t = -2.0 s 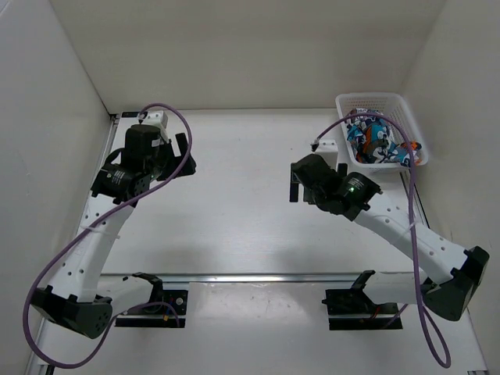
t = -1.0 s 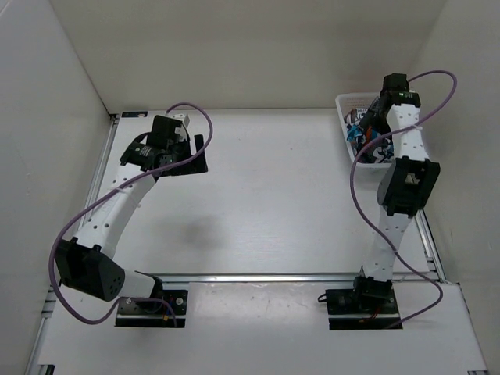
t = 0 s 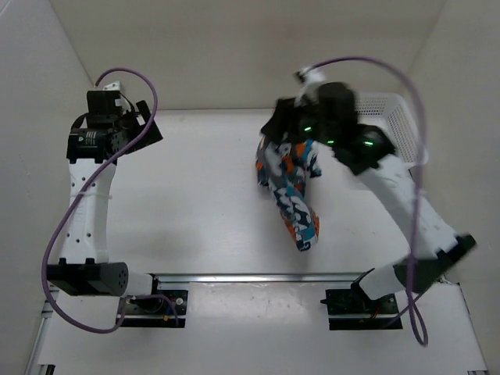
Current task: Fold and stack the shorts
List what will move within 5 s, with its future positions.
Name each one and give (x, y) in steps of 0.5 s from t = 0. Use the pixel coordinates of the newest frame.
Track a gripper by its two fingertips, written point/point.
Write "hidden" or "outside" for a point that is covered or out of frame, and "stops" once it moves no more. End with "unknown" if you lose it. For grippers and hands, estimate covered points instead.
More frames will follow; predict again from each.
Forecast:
patterned teal and orange shorts: (288, 180) (266, 199) (266, 199) (263, 197) (252, 170) (264, 140) (269, 189) (272, 192) (272, 192) (264, 178) (265, 174)
robot's left gripper: (133, 146)/(160, 135) (178, 194)/(197, 189) (229, 237)/(252, 231) (250, 241)/(257, 239) (207, 171)/(207, 171) (141, 138)/(144, 136) (151, 199)/(166, 188) (169, 188)/(187, 176) (189, 183)/(189, 183) (170, 193)/(170, 193) (173, 210)/(173, 210)
robot's right gripper: (260, 130)/(278, 126) (299, 161)/(299, 161) (291, 194)/(312, 196) (285, 181)/(293, 182) (282, 130)/(282, 130) (333, 124)/(334, 124) (322, 194)/(342, 201) (268, 246)/(290, 244) (255, 253)/(272, 247) (280, 216)/(284, 215) (286, 209)/(304, 210)

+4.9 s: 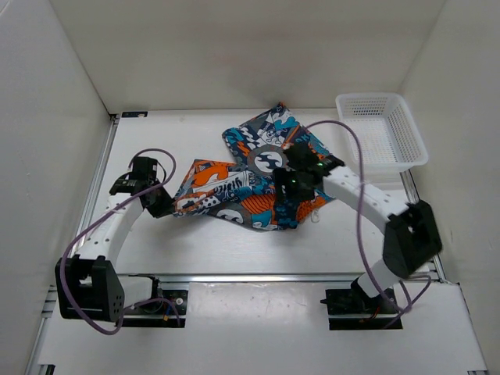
patterned teal and orange shorts: (265, 174) (265, 174) (265, 174) (265, 180) (266, 180) (267, 178) (254, 156) (234, 176) (226, 207) (236, 215) (236, 178)
robot's left gripper: (173, 211)/(173, 211) (175, 209)/(175, 209) (175, 206)/(175, 206) (175, 205)/(175, 205) (184, 207)/(184, 207) (184, 203)/(184, 203) (166, 147)/(166, 147) (75, 121)/(75, 121) (64, 117)/(64, 117) (162, 110)/(162, 110) (164, 105)/(164, 105)
robot's right gripper: (277, 202)/(296, 200) (289, 229)/(302, 241) (286, 221)/(289, 224) (304, 216)/(315, 226) (299, 231)/(312, 246) (299, 224)/(299, 224) (319, 160)/(319, 160) (347, 137)/(347, 137) (352, 156)/(352, 156) (304, 162)/(304, 162) (293, 136)/(293, 136)

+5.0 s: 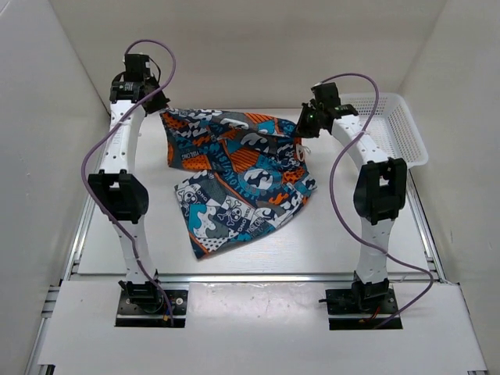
patterned teal and orange shorts: (236, 176) (248, 195) (258, 212) (259, 216) (255, 217) (234, 219) (227, 220) (227, 220) (263, 204) (273, 200) (280, 209)
robot's left gripper: (164, 106)/(164, 106) (190, 167)/(190, 167) (204, 234)/(204, 234) (194, 248)/(217, 240) (196, 246)/(213, 240) (184, 209)/(202, 202) (183, 209)/(202, 202) (181, 209)/(200, 201) (198, 201)/(198, 201) (211, 197)/(211, 197) (225, 234)/(225, 234)
robot's right gripper: (293, 135)/(293, 135) (311, 159)/(311, 159) (326, 204)/(326, 204) (320, 203)/(341, 211) (325, 221)/(325, 221) (291, 219)/(312, 230) (296, 215)/(316, 224) (300, 220)/(300, 220) (337, 197)/(337, 197) (344, 195)/(344, 195) (346, 194)/(346, 194)

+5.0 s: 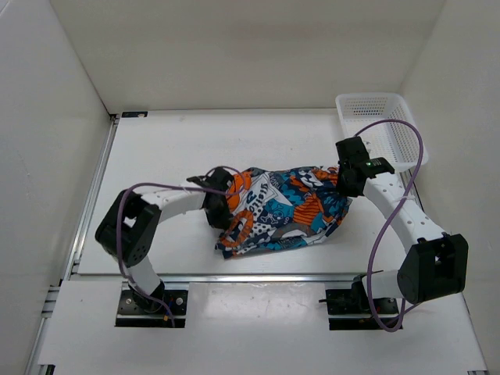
patterned teal and orange shorts: (280, 209) (278, 208) (266, 212) (246, 217) (242, 214) (254, 210) (262, 211) (267, 212) (268, 210) (270, 208) (269, 206)
robot's left gripper: (227, 228)/(227, 228) (211, 218)/(211, 218) (213, 212)/(213, 212) (212, 212)/(212, 212) (189, 210)/(189, 210) (199, 206)/(199, 206) (278, 211)/(278, 211) (284, 240)/(284, 240) (269, 214)/(269, 214) (222, 206)/(222, 206) (214, 208)/(214, 208)
robot's right gripper: (346, 193)/(346, 193) (345, 187)/(345, 187) (307, 183)/(307, 183) (250, 202)/(250, 202) (253, 198)/(253, 198) (306, 186)/(306, 186) (320, 195)/(320, 195) (329, 193)/(329, 193) (332, 193)/(332, 193) (330, 185)/(330, 185) (325, 180)/(325, 180)

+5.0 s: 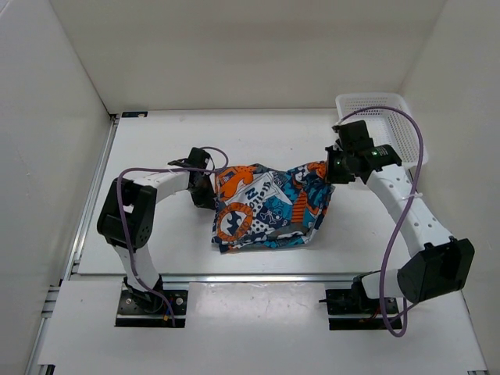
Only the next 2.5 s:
patterned teal and orange shorts: (270, 206) (257, 208) (250, 211) (250, 208) (248, 207) (244, 205)
robot's left gripper: (214, 208)/(214, 208) (217, 207)/(217, 207) (213, 207)/(213, 207) (203, 182)/(207, 181) (230, 195)/(230, 195) (218, 186)/(227, 185)
robot's right gripper: (325, 180)/(325, 180) (267, 176)/(267, 176) (229, 199)/(240, 193) (260, 176)/(277, 174) (297, 197)/(310, 198) (306, 192)/(334, 195)

